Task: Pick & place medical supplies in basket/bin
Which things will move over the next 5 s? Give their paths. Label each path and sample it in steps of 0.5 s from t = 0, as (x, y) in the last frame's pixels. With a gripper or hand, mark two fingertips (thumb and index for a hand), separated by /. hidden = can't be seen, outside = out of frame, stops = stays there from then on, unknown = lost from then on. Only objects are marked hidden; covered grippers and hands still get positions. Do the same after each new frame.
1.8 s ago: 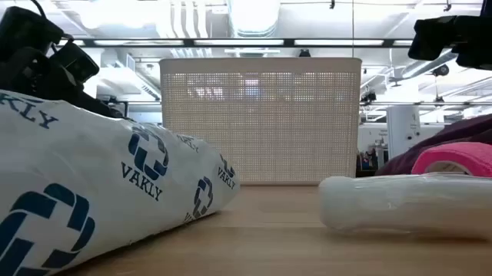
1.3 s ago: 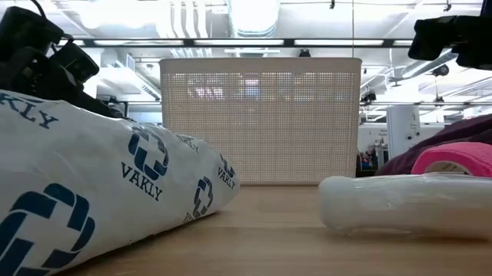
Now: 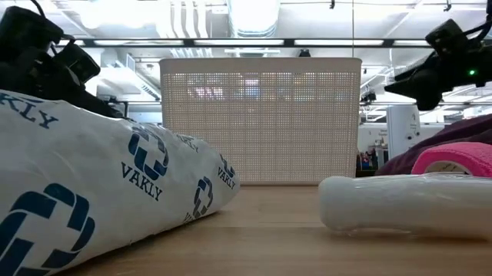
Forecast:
robot's left gripper: (125, 132)/(112, 120) (129, 128)/(121, 116) (129, 128)/(121, 116) (138, 103)/(136, 73) (141, 98)/(145, 70) (142, 90)/(144, 61) (142, 90)/(144, 61) (142, 90)/(144, 61) (143, 90)/(144, 60) (144, 67)/(139, 34) outside
robot's right gripper: (385, 89)/(395, 78) (392, 92)/(404, 81) (392, 90)/(404, 82) (392, 91)/(404, 82) (392, 91)/(404, 82) (394, 95)/(402, 77) (380, 67)/(388, 58) (380, 68)/(387, 53) (392, 19)/(388, 20) outside outside

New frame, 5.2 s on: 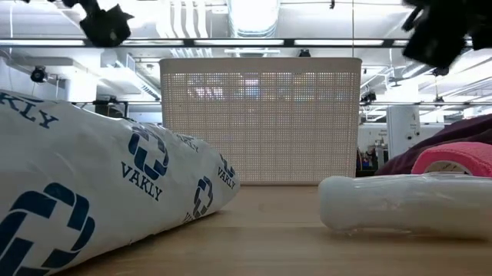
pink bandage roll: (458, 173) (458, 173) (458, 173) (458, 173) (458, 173) (458, 173) (423, 145) (334, 75) (286, 50) hidden hidden
robot's left gripper: (136, 28)/outside (64, 81)/(5, 23) (62, 65)/(1, 3) (32, 102)/outside (14, 115)/outside outside outside (34, 101)/outside (82, 28)/outside (84, 30)/outside (85, 31)/outside
robot's right gripper: outside outside outside outside outside/(423, 123) outside/(415, 189) outside/(428, 192) (346, 103)/(343, 107) (276, 22)/(284, 27) (271, 72)/(284, 81) (314, 32)/(328, 45)

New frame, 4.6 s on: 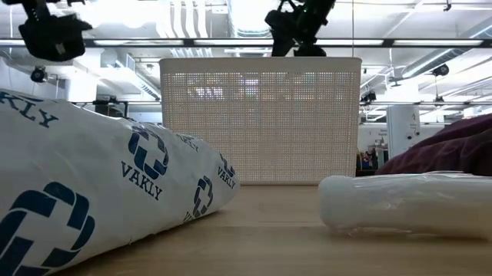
white bottle with orange cap: hidden hidden hidden hidden hidden (489, 163) (385, 42) (286, 48) hidden hidden hidden
robot's left gripper: (89, 21)/outside (83, 42)/outside (86, 59)/(64, 12) (87, 59)/(66, 11) (82, 72)/(62, 29) (77, 80)/(59, 41) (72, 85)/(54, 48) (55, 82)/(37, 39) outside outside outside
robot's right gripper: (271, 68)/(286, 77) (346, 34)/(364, 47) (480, 23)/outside outside outside outside outside/(315, 1) (268, 45)/(285, 60) (281, 16)/(299, 32) (331, 5)/(344, 30) (304, 18)/(335, 69)

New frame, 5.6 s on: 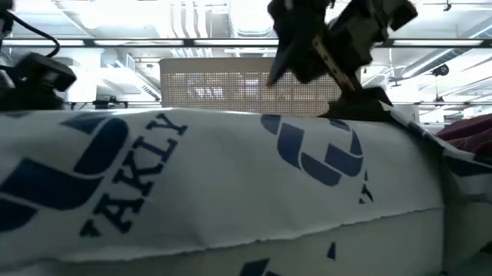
blue pill organizer: hidden hidden hidden hidden (141, 97) (159, 99) (189, 109) (203, 83) (239, 38) hidden hidden
robot's left gripper: (22, 188)/(53, 164) (101, 164)/(123, 140) (88, 187)/(111, 166) (80, 188)/(102, 167) (90, 186)/(111, 167) (129, 154)/(145, 133) (136, 148)/(152, 128) (136, 147)/(151, 128) (92, 132)/(106, 112) (53, 128)/(61, 100) outside
robot's right gripper: (270, 89)/(311, 138) (173, 134)/(226, 179) (154, 147)/(205, 190) (150, 82)/(192, 131) (145, 72)/(184, 124) (152, 73)/(192, 120) (176, 101)/(218, 138) (192, 105)/(211, 122) outside/(252, 1) (262, 40)/(279, 57) (300, 38)/(318, 54)

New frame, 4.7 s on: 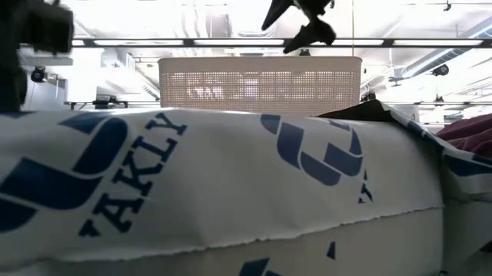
amber pill bottle: hidden hidden hidden hidden hidden hidden hidden hidden hidden (490, 115) (373, 64)
human hand: outside outside outside outside (18, 21)/(33, 51) (57, 50)/(67, 74) (105, 86)/(108, 104) outside outside outside outside
robot's left gripper: (13, 105)/(13, 65) outside outside outside (161, 19)/(171, 4) (196, 46)/(209, 29) outside (105, 27)/outside (83, 26)/outside (77, 26)/outside (72, 32)/outside
robot's right gripper: (263, 31)/(283, 52) (328, 44)/(341, 56) (372, 56)/(383, 67) (378, 62)/(393, 74) (362, 52)/(379, 65) (361, 51)/(378, 67) (465, 41)/(416, 73) outside outside/(489, 154) outside/(454, 216) (353, 74)/(345, 88)

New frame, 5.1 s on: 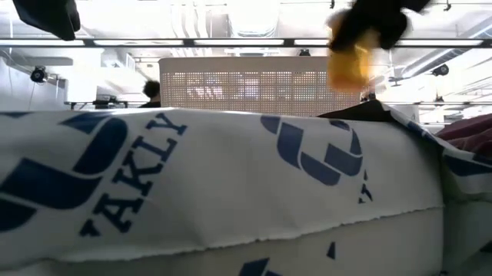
robot's left gripper: (72, 34)/outside (81, 40)/(70, 6) (76, 39)/(69, 4) (75, 40)/(70, 4) (81, 40)/(77, 5) (83, 40)/(79, 6) (82, 41)/(78, 7) (78, 42)/(72, 9) (80, 42)/(72, 9) (75, 39)/(69, 4) (9, 74)/(6, 37)
robot's right gripper: (331, 52)/(329, 66) (280, 41)/(287, 50) (278, 30)/(286, 39) (287, 36)/(293, 42) (345, 5)/(336, 27) (429, 78)/(369, 108) (400, 146)/(328, 158) (371, 210)/(334, 206) (287, 2)/(286, 6) (272, 49)/(277, 54) (313, 22)/(315, 28)

